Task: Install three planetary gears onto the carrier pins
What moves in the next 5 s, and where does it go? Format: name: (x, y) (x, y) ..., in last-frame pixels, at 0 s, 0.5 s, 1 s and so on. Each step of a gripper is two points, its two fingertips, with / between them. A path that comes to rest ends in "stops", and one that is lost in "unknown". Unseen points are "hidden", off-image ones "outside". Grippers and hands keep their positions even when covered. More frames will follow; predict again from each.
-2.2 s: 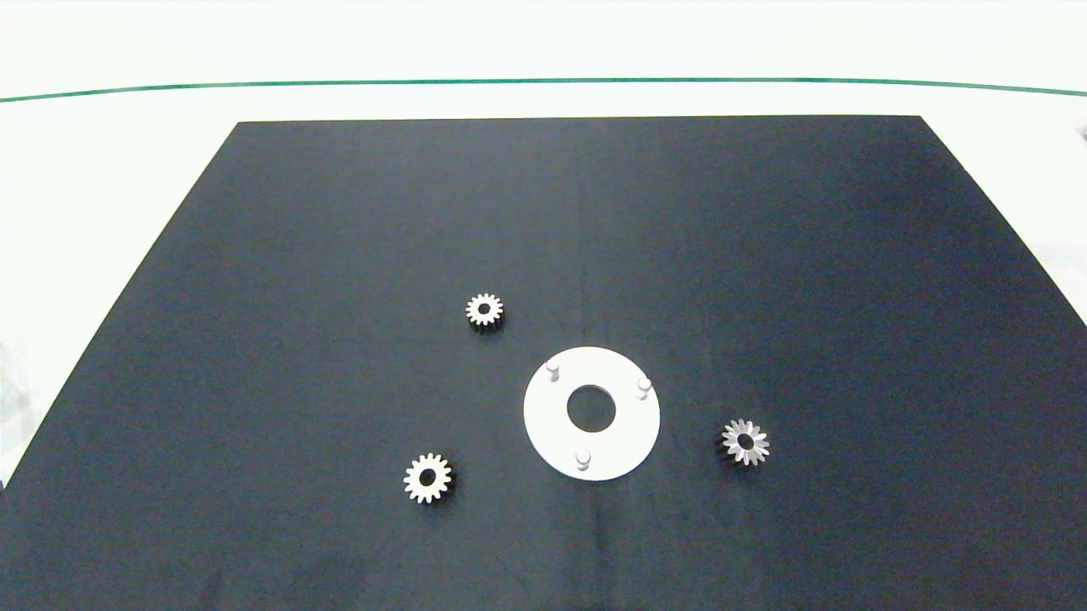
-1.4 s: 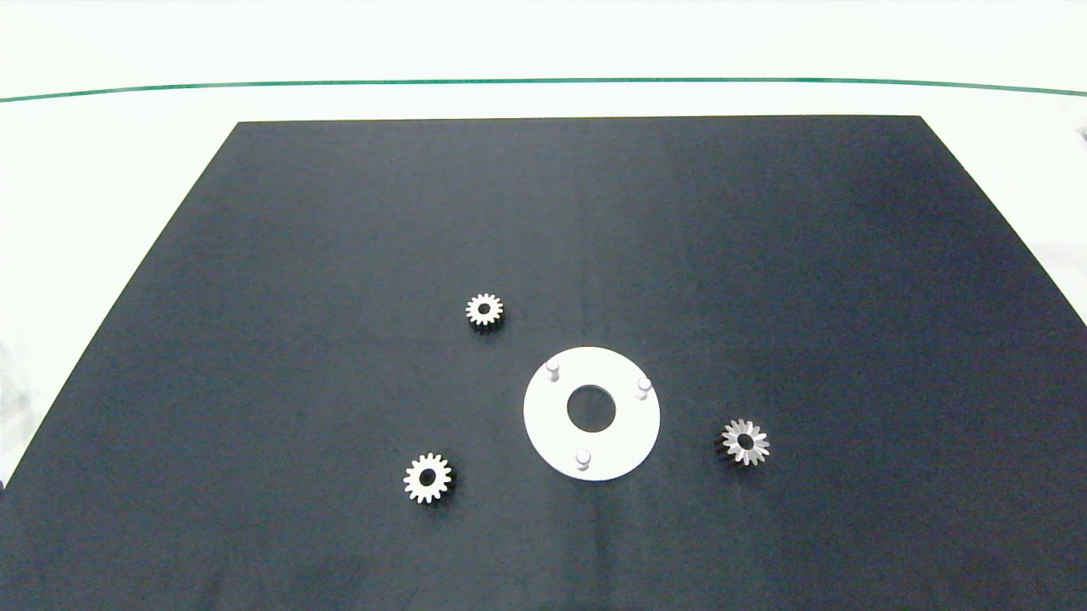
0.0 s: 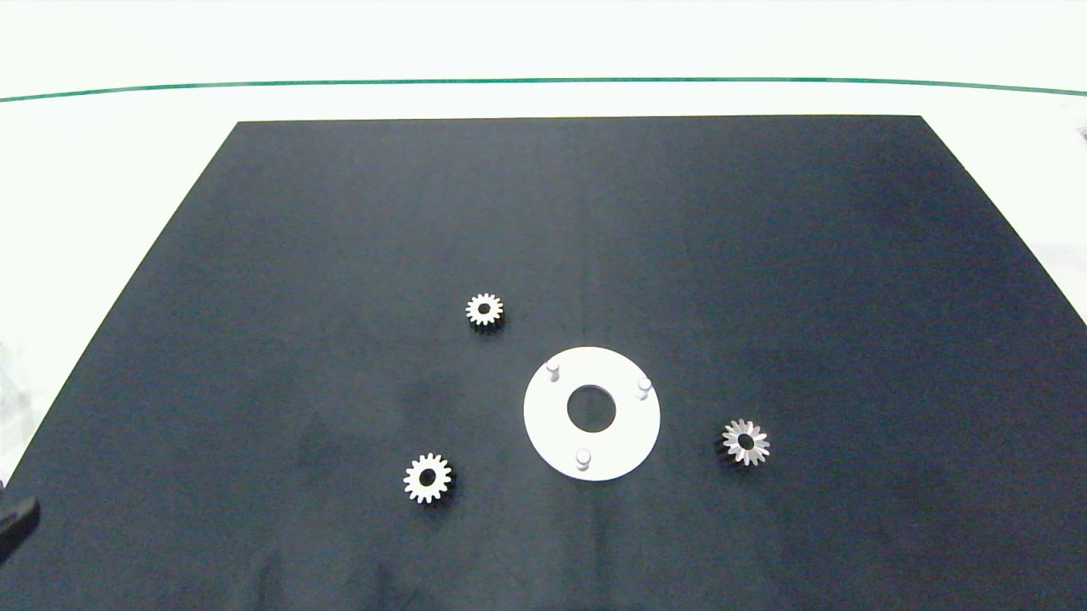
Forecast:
robot's left gripper: outside/(23, 503) (15, 343)/(152, 372) (85, 372)/(205, 403) (92, 374)/(211, 409) (89, 374)/(208, 409) (88, 375)/(207, 411) (84, 374)/(204, 411) (79, 373)/(200, 411) (76, 373)/(198, 410) stops
robot's right gripper: outside (998, 519)/(1082, 449) (867, 450)/(945, 388) (809, 431)/(874, 365) (751, 449)/(806, 376) (719, 465)/(770, 390) (712, 466)/(763, 393) (718, 468)/(768, 394) (725, 464)/(767, 400) (730, 464)/(763, 413) (732, 456)/(758, 416)

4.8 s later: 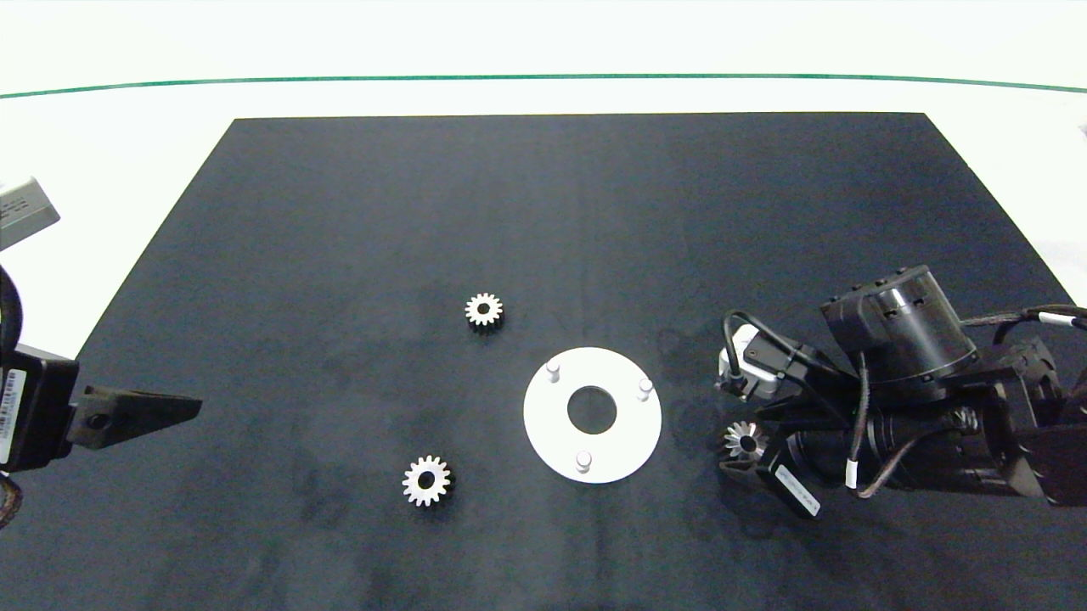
small silver gear: (744, 445) (744, 444) (741, 436) (703, 392) (666, 353) (640, 362) (640, 370) (642, 374) (646, 378) (650, 382) (649, 387)
robot's left gripper: (70, 368)/(194, 406) (67, 367)/(192, 403) (63, 365)/(188, 402) (59, 364)/(185, 401) (58, 364)/(185, 402) (55, 364)/(182, 402) (52, 364)/(179, 402) (49, 363)/(178, 401) stops
robot's right gripper: (730, 457)/(759, 412) (733, 454)/(755, 421) (730, 442)/(744, 421) (720, 387)/(734, 367) (662, 358)/(676, 338) (633, 369)/(647, 349) (634, 378)/(646, 359) (634, 382)/(647, 363) (638, 387)/(651, 368) (643, 384)/(656, 365) (623, 417)/(672, 341)

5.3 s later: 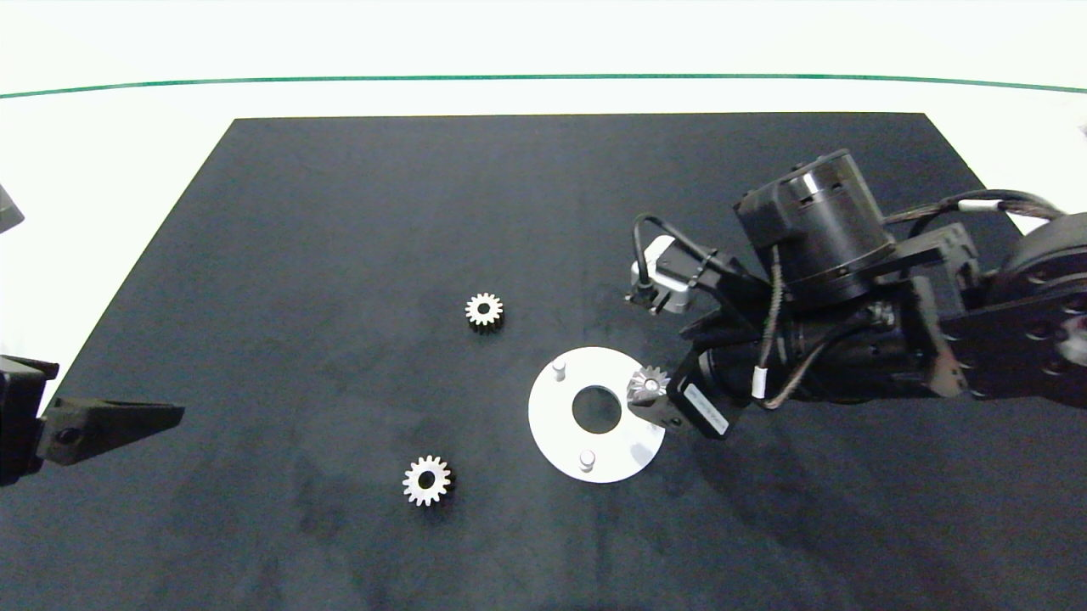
small silver gear: (428, 480) (428, 480) (428, 480) (428, 480) (428, 480) (428, 479) (430, 477) (433, 481) (433, 484) (432, 488) (461, 479)
robot's left gripper: (48, 369)/(176, 410) (160, 429)/(260, 502) (312, 411)/(390, 502) (356, 431)/(421, 519) (395, 445)/(457, 536) (404, 458)/(458, 538) (432, 455)/(477, 518) (436, 466)/(471, 515) (429, 469)/(455, 505) (430, 482)/(446, 505) (446, 474)/(457, 488)
robot's right gripper: (630, 405)/(684, 329) (797, 423)/(868, 329) (1022, 464)/(1085, 339) (1079, 465)/outside (1084, 468)/outside outside outside outside outside outside outside

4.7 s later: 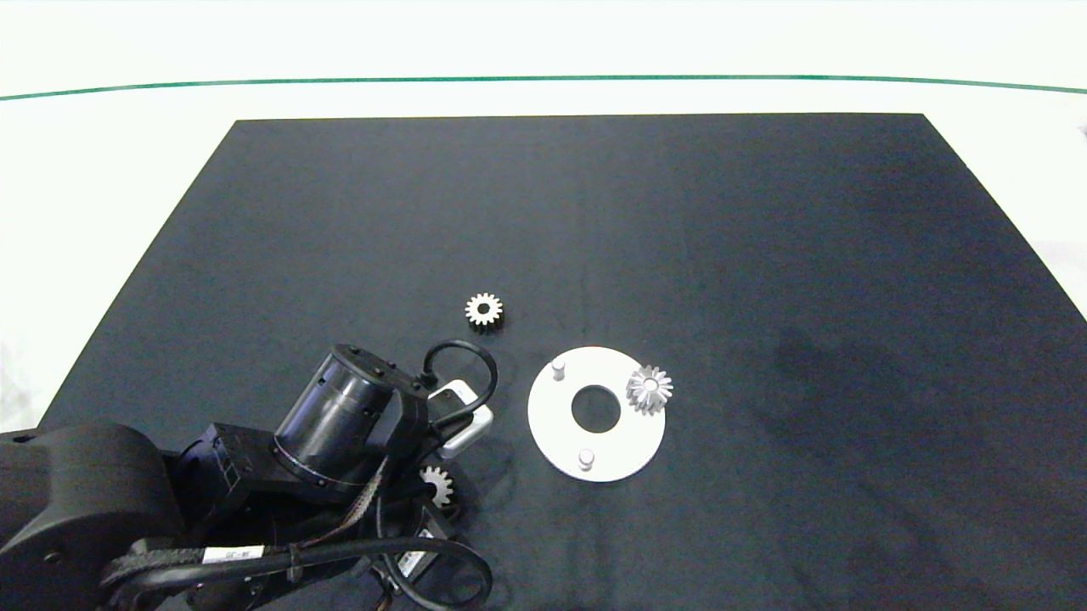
small silver gear: (431, 489) (476, 475) (533, 454) (568, 448) (580, 453) hidden hidden hidden hidden hidden hidden
robot's left gripper: (431, 484)/(444, 502) (466, 472)/(477, 487) (538, 446)/(549, 462) (570, 437)/(581, 453) (575, 446)/(586, 462) (602, 455)/(613, 473) (607, 455)/(618, 473) (609, 450)/(619, 467) (601, 446)/(612, 463) (577, 408)/(640, 508) (538, 379)/(614, 463)

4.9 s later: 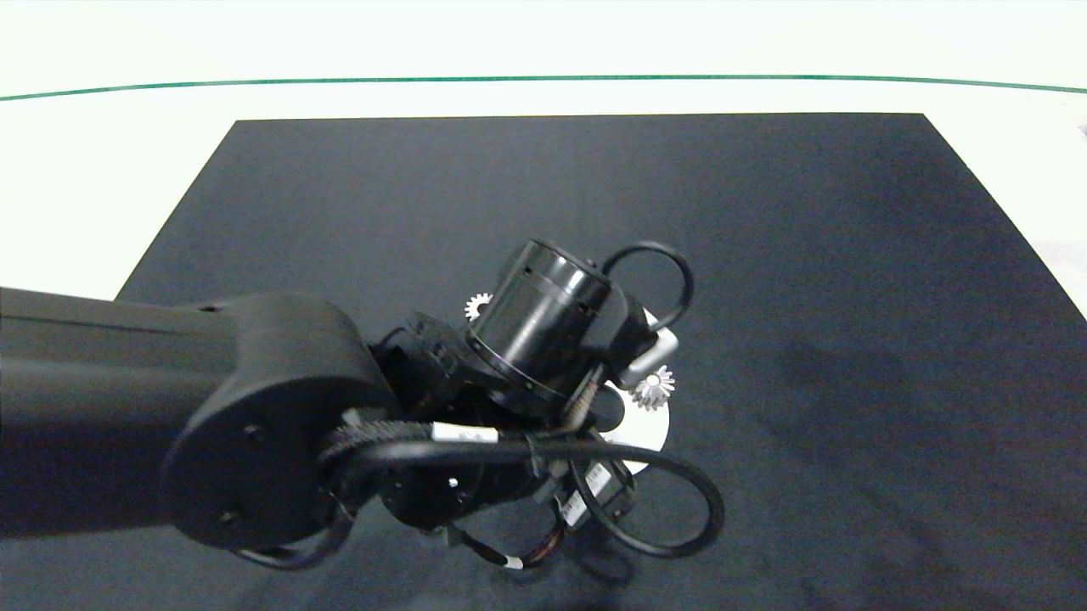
robot's left gripper: (556, 393)/(628, 485) (465, 268)/(553, 316) (482, 274)/(566, 311) (464, 278)/(542, 311) (459, 288)/(535, 320) (449, 290)/(523, 319) (441, 296)/(510, 323) (451, 297)/(509, 320) (454, 307)/(500, 325) (460, 309)/(495, 323) (479, 307)/(503, 317)

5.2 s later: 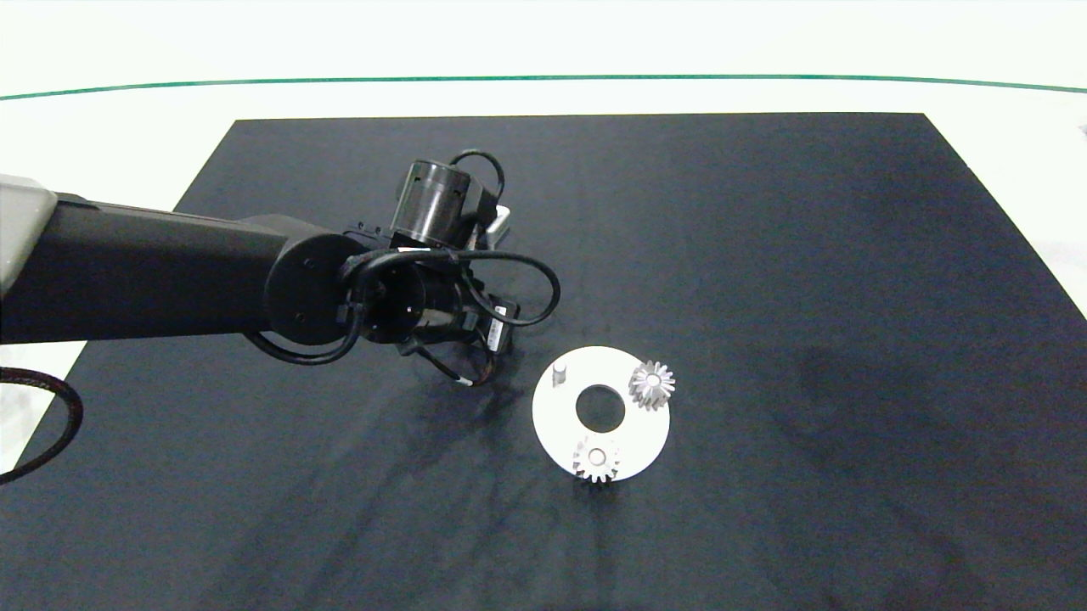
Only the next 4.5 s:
robot's left gripper: (480, 311)/(499, 318) (473, 315)/(482, 319) (522, 355)/(532, 362) (547, 343)/(556, 349) (549, 352)/(557, 359) (552, 352)/(561, 358) (554, 355)/(563, 362) stops

